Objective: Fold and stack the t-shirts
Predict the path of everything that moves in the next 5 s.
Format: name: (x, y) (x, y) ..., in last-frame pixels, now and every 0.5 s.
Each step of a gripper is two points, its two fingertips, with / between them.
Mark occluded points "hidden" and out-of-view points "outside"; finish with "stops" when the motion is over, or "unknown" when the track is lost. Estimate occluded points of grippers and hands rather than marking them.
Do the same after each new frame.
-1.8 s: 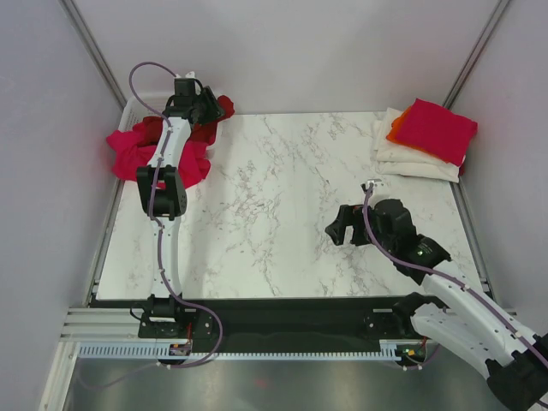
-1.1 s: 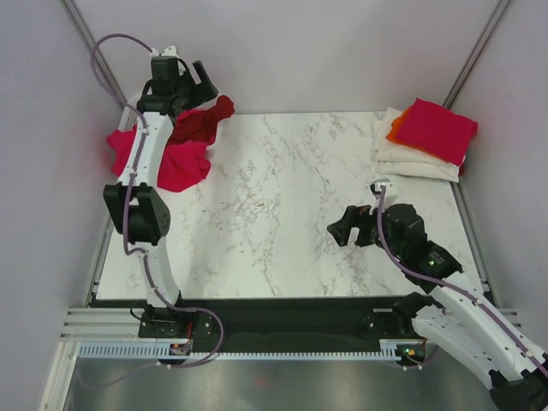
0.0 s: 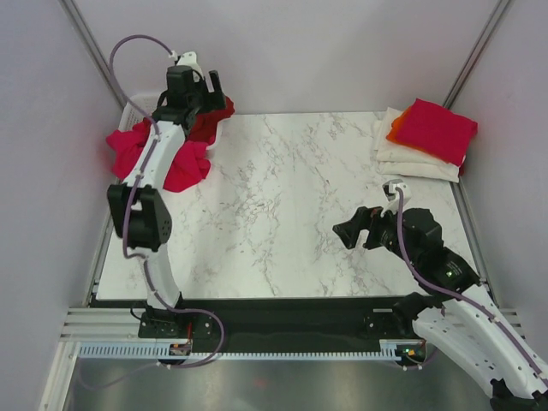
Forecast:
dark red t-shirt: (190, 127) (190, 127) (190, 127) (190, 126) (197, 97) (206, 71) (258, 148) (298, 212) stops
crumpled pink t-shirt: (160, 157) (160, 157) (160, 157) (160, 157) (161, 157) (163, 156) (167, 152) (169, 149) (169, 149) (164, 139) (168, 123)
robot's left gripper: (199, 102)/(225, 98) (211, 127)/(234, 123) (215, 118)/(230, 115) (219, 112)/(219, 112) (207, 69)/(208, 69) outside (298, 87)/(324, 96) (202, 171)/(232, 170) (181, 166)/(206, 160) (196, 150)/(196, 150) (170, 31)/(170, 31)
robot's right gripper: (333, 227)/(357, 222) (333, 230)/(358, 225) (332, 230)/(357, 226) (331, 230)/(356, 227) (330, 229)/(355, 225) (331, 229)/(356, 225) (367, 198)/(397, 202) (361, 209)/(391, 215) (354, 216)/(384, 221) (350, 218)/(379, 222) (345, 223)/(375, 226)

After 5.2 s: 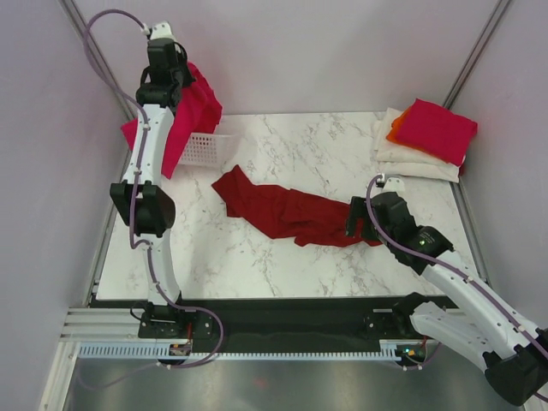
dark red t-shirt: (298, 212) (298, 212) (298, 212) (298, 212) (298, 212) (294, 208) (284, 200) (284, 200) (284, 199) (286, 198) (291, 197)
crumpled pink t-shirt: (176, 117) (180, 118) (181, 68) (187, 153) (189, 173) (181, 162) (164, 152) (159, 150) (154, 147) (150, 144) (147, 139)
white plastic basket: (181, 144) (186, 157) (186, 158) (186, 158) (185, 156) (175, 146) (159, 140) (159, 140) (157, 140) (154, 138) (151, 134)
robot's left gripper: (184, 71)/(184, 71) (178, 54)/(178, 54) (141, 3)/(141, 3) (169, 124)/(191, 118) (188, 149)/(199, 145) (169, 140)/(184, 132) (143, 124)/(163, 111) (200, 102)/(225, 94) (225, 155)/(248, 152) (217, 153)/(236, 150) (209, 152)/(227, 147)
robot's right gripper: (346, 223)/(375, 225) (346, 222)/(375, 224) (347, 221)/(376, 224) (347, 221)/(376, 223) (346, 222)/(375, 224) (346, 224)/(376, 226) (340, 225)/(369, 227) (329, 223)/(357, 225) (313, 238)/(337, 240) (333, 224)/(333, 224) (360, 227)/(360, 227)

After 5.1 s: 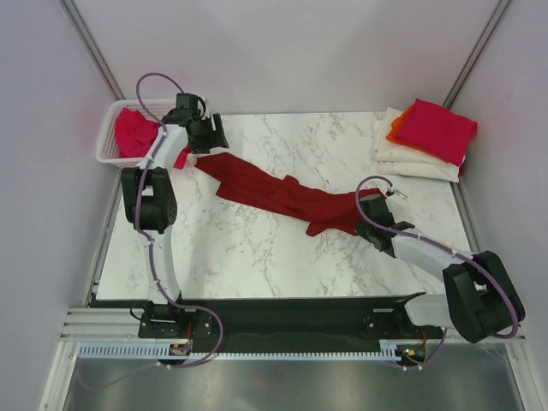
dark red t-shirt: (292, 197) (304, 202) (315, 205) (315, 205) (315, 205) (316, 205) stops
robot's left gripper: (208, 151)/(226, 146) (157, 137)/(177, 131) (213, 156)/(238, 156) (205, 183)/(227, 179) (221, 186)/(224, 185) (221, 171)/(221, 171) (214, 185)/(235, 179) (221, 176)/(234, 173) (229, 179)/(229, 179) (223, 177)/(223, 177) (227, 196)/(227, 196)
robot's right gripper: (363, 228)/(363, 228) (394, 235)/(394, 235) (380, 219)/(399, 237) (386, 215)/(408, 233) (383, 210)/(407, 225) (336, 215)/(362, 219) (309, 206)/(335, 206) (324, 225)/(352, 224) (317, 216)/(344, 214) (295, 208)/(317, 204) (288, 216)/(305, 211)

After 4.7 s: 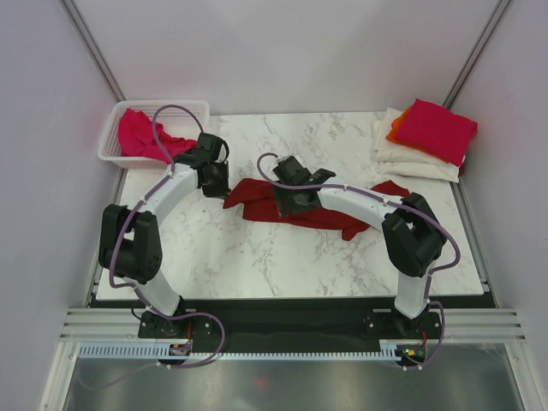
dark red t-shirt: (319, 208) (319, 208) (313, 203) (297, 185) (320, 187) (329, 225) (302, 225) (303, 227) (304, 227) (303, 227) (292, 224)
robot's left gripper: (226, 196)/(226, 196) (228, 197)/(228, 197) (221, 192)/(221, 192) (202, 157)/(202, 157) (160, 148)/(160, 148) (115, 166)/(115, 166) (188, 129)/(188, 129) (187, 143)/(211, 139) (220, 185)/(240, 180) (228, 212)/(248, 207) (223, 214)/(241, 206)
robot's right gripper: (284, 212)/(304, 207) (300, 214)/(306, 212) (314, 191)/(314, 191) (372, 116)/(372, 116) (477, 128)/(477, 128) outside (413, 50)/(413, 50) (328, 116)/(357, 115) (331, 133)/(358, 136) (325, 150)/(349, 154) (304, 142)/(325, 148)

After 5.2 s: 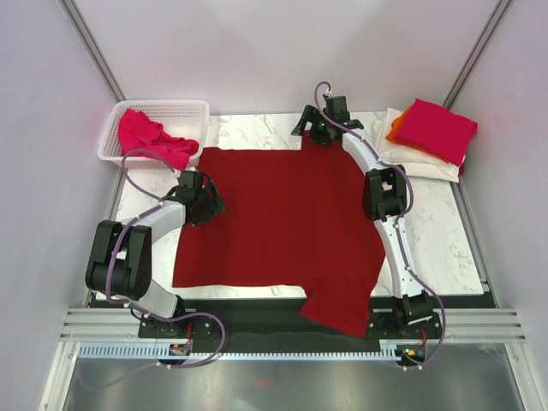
dark red t-shirt: (285, 223) (282, 218) (289, 207) stops
robot's left gripper: (207, 218)/(225, 209) (205, 214)/(222, 204) (219, 212)/(237, 204) (195, 206)/(217, 195) (176, 252)/(197, 237) (181, 269)/(197, 256) (193, 250)/(194, 250) (196, 250)/(196, 250) (198, 249)/(198, 249) (198, 249)/(198, 249) (201, 241)/(201, 241)
robot's right gripper: (293, 135)/(311, 143) (283, 128)/(299, 138) (307, 119)/(322, 130) (306, 119)/(322, 130) (309, 184)/(333, 187) (327, 209)/(354, 210) (336, 228)/(363, 230) (333, 295)/(360, 294) (327, 311)/(351, 306) (340, 303)/(340, 303) (348, 290)/(348, 290)

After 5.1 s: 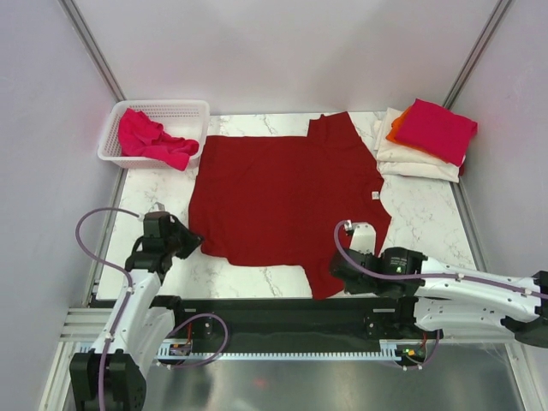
dark red t-shirt: (290, 204) (290, 196) (292, 186) (290, 180) (290, 180) (290, 180) (290, 180) (290, 180) (291, 180) (293, 182) (300, 194)
robot's left gripper: (202, 238)/(202, 238) (201, 222)/(201, 222) (200, 208)/(200, 208) (198, 204)/(198, 204) (199, 195)/(200, 194) (179, 198)/(199, 187) (187, 220)/(206, 208) (184, 218)/(201, 206) (186, 218)/(195, 211) (192, 214)/(192, 214) (199, 238)/(199, 238)
robot's right gripper: (346, 283)/(346, 283) (350, 230)/(350, 230) (358, 196)/(358, 196) (366, 179)/(366, 179) (364, 173)/(364, 173) (358, 166)/(384, 171) (354, 207)/(379, 215) (368, 221)/(390, 238) (372, 227)/(383, 235) (386, 229)/(386, 229) (399, 230)/(399, 231)

